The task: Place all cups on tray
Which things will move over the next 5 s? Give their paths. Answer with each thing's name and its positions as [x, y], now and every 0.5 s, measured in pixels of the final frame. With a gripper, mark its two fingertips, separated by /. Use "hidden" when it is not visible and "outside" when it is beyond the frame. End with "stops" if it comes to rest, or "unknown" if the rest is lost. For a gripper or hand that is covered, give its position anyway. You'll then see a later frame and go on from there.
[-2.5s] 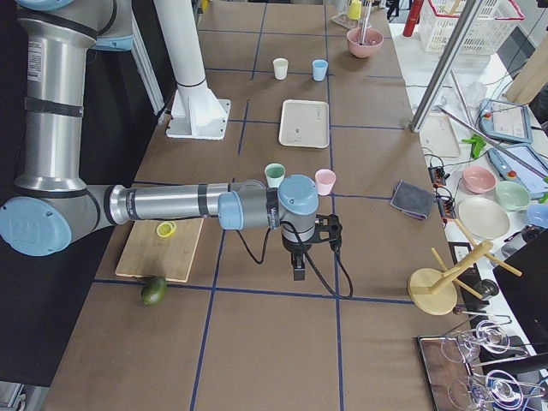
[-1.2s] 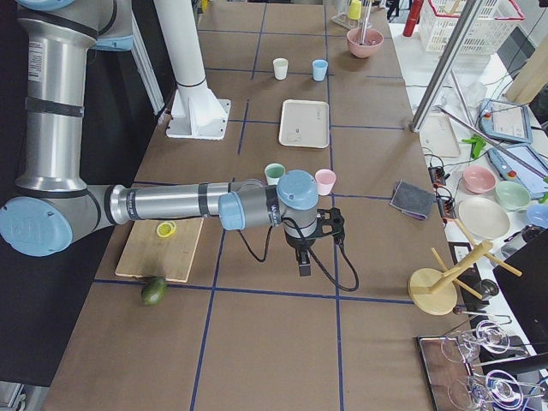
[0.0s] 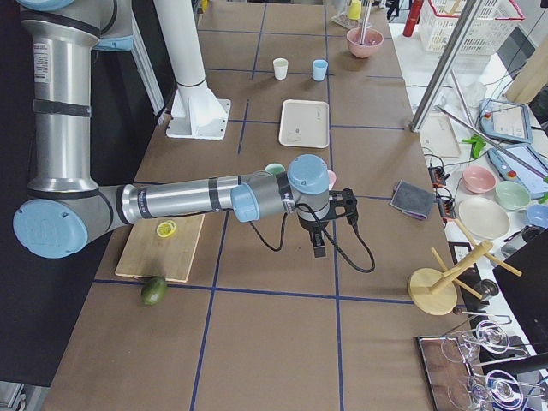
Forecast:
light blue cup: [319, 70] [319, 70] [319, 70] [319, 70] [319, 70] [319, 70] [322, 69] [325, 67] [326, 73] [323, 89] [320, 101]
robot's left gripper: outside outside [330, 9]/[333, 16] [326, 34]/[330, 42] [321, 49]/[324, 57] [319, 55]/[321, 60] [316, 59]/[317, 64] [320, 59]/[320, 59] [328, 60]/[328, 60] [320, 82]/[320, 82] [316, 90]/[317, 91]
robot's right gripper: [314, 223]/[320, 251] [323, 210]/[328, 237] [325, 205]/[331, 230] stops

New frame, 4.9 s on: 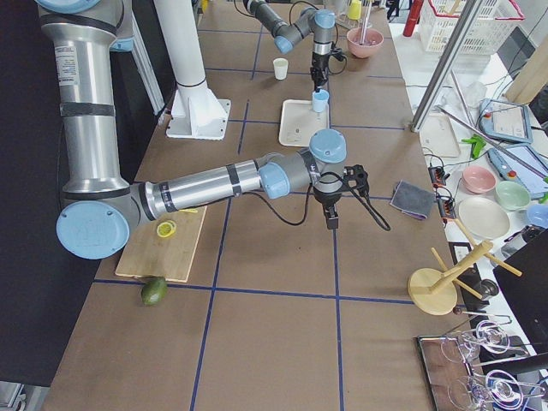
light green cup: hidden hidden [275, 176] [275, 176] [275, 176] [275, 174] [276, 173] [276, 171] [281, 159] [288, 145] [295, 131]
robot's left gripper: [316, 90]/[317, 91] [315, 85]/[320, 90] [321, 58]/[327, 67] [324, 47]/[328, 56] stops
robot's right gripper: [325, 201]/[331, 226] [324, 199]/[331, 224] [318, 177]/[320, 201] [290, 171]/[290, 191] [278, 171]/[278, 189] [273, 173]/[273, 190] [273, 176]/[273, 189] [276, 175]/[276, 176] [284, 157]/[284, 157] [297, 132]/[297, 132] [295, 129]/[295, 129]

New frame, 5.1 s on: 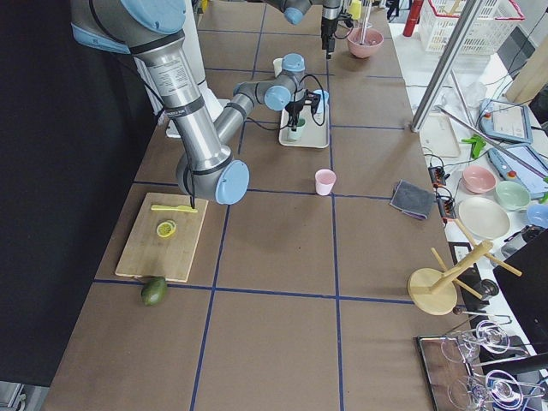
cream cup: [280, 69] hidden hidden [280, 69] [280, 69] [280, 69] [280, 69] [280, 69] [283, 69] [286, 70] [290, 73]
robot's left gripper: [323, 48]/[328, 57] [323, 48]/[327, 57] [323, 48]/[327, 57] [316, 43]/[320, 52] [298, 35]/[301, 43] [283, 49]/[286, 57] [279, 52]/[282, 61] [277, 53]/[280, 62] [278, 60]/[279, 61] [279, 59]/[279, 59] [289, 66]/[289, 66]
robot's right gripper: [294, 130]/[294, 131] [292, 131]/[290, 137] [305, 118]/[300, 134] [320, 132]/[320, 149] [324, 151]/[327, 169] stops

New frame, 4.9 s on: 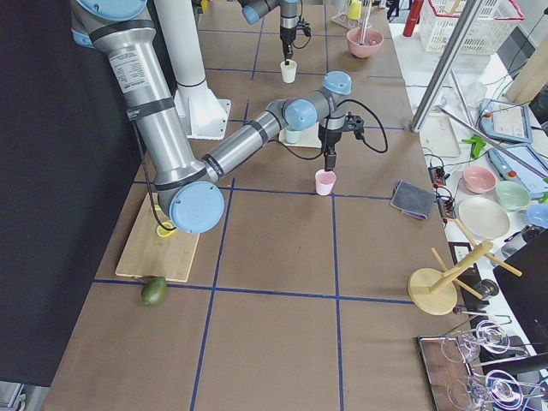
cream cup: [289, 71] [299, 84] [302, 91] [303, 97] [304, 100] [304, 100] [304, 100] [304, 100] [304, 100] hidden hidden
pink cup: [325, 182] [325, 182] [325, 182] [325, 182] [325, 182] [325, 182] [325, 180] [327, 172] [329, 165] [321, 150] [312, 134]
robot's left gripper: [287, 64]/[287, 64] [297, 76]/[298, 77] [301, 87]/[301, 87] [301, 85]/[304, 90] [306, 63]/[313, 72] [312, 53]/[318, 61] stops
robot's right gripper: [324, 153]/[327, 171] [324, 153]/[327, 171] [324, 153]/[327, 171] [324, 153]/[327, 171] [326, 158]/[330, 176] [330, 172]/[335, 190] [322, 183]/[327, 200] [326, 183]/[328, 189] [330, 170]/[330, 171] [323, 139]/[323, 139] [310, 133]/[310, 134]

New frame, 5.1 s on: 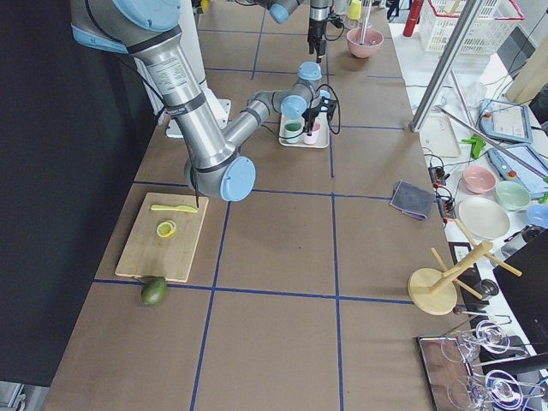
robot's left gripper: [311, 53]/[318, 61] [311, 53]/[318, 61] [312, 48]/[318, 57] [319, 26]/[320, 35] [317, 1]/[314, 9] outside stops
robot's right gripper: [310, 134]/[310, 135] [314, 130]/[310, 142] [330, 132]/[327, 149] [336, 165]/[338, 185] [320, 219]/[328, 244] [307, 229]/[315, 256] [305, 232]/[311, 259] [302, 238]/[306, 266] stops

